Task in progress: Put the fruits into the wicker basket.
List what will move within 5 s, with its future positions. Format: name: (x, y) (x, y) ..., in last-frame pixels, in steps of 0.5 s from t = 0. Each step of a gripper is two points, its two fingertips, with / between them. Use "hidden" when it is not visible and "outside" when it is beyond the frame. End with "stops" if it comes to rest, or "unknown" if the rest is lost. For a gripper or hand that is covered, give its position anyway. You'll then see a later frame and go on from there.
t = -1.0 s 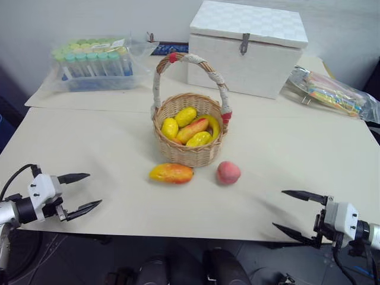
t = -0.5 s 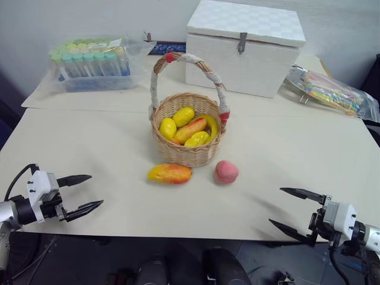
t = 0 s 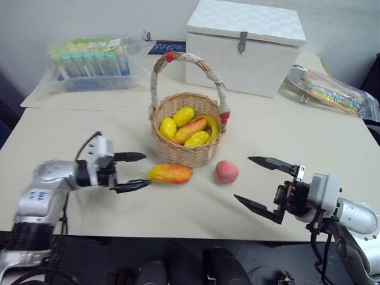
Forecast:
orange-yellow mango: (170, 173) (180, 178) (182, 176) (182, 176) (182, 170) (171, 128) (179, 121) stops
pink peach: (227, 172) (227, 172) (227, 172) (227, 172) (227, 172) (227, 172) (227, 172) (227, 172) (227, 172) (228, 173) (202, 102)
left gripper: (147, 156)/(152, 182) (169, 174)/(173, 188) (149, 173)/(150, 180) (166, 161)/(167, 185) (178, 159)/(180, 182) (157, 120)/(166, 139) (151, 103)/(165, 123) (128, 136)/(136, 162) (138, 167)/(141, 196) (142, 169)/(145, 197) (142, 146)/(151, 169)
right gripper: (248, 157)/(234, 195) (248, 165)/(233, 201) (249, 174)/(236, 207) (252, 172)/(238, 205) (254, 161)/(237, 193) (271, 146)/(248, 175) (281, 149)/(259, 177) (280, 162)/(264, 190) (237, 138)/(224, 163) (224, 163)/(218, 181) (205, 86)/(188, 108)

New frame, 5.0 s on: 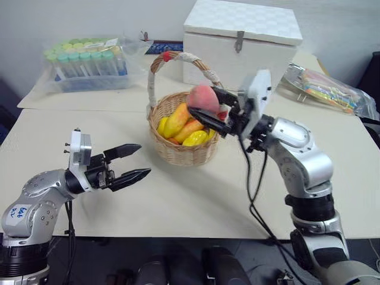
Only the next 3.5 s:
orange-yellow mango: (178, 119) (179, 119) (179, 119) (179, 119) (210, 119) (322, 119) (321, 125) (324, 130)
pink peach: (202, 102) (192, 123) (183, 140) (183, 140) (211, 143) (308, 136) (306, 139) (308, 141)
wicker basket: (190, 121) (190, 121) (190, 121) (190, 121) (223, 119) (332, 125) (329, 131) (330, 135)
left gripper: (142, 146)/(151, 169) (140, 145)/(150, 169) (137, 143)/(148, 167) (140, 144)/(150, 167) (156, 144)/(163, 167) (170, 138)/(175, 163) (158, 158)/(161, 184) (149, 177)/(151, 204)
right gripper: (205, 86)/(188, 108) (213, 113)/(200, 141) (235, 122)/(224, 150) (216, 102)/(208, 119) (250, 107)/(247, 114) (360, 123)/(357, 126) (362, 158)/(344, 172) (327, 180)/(303, 202)

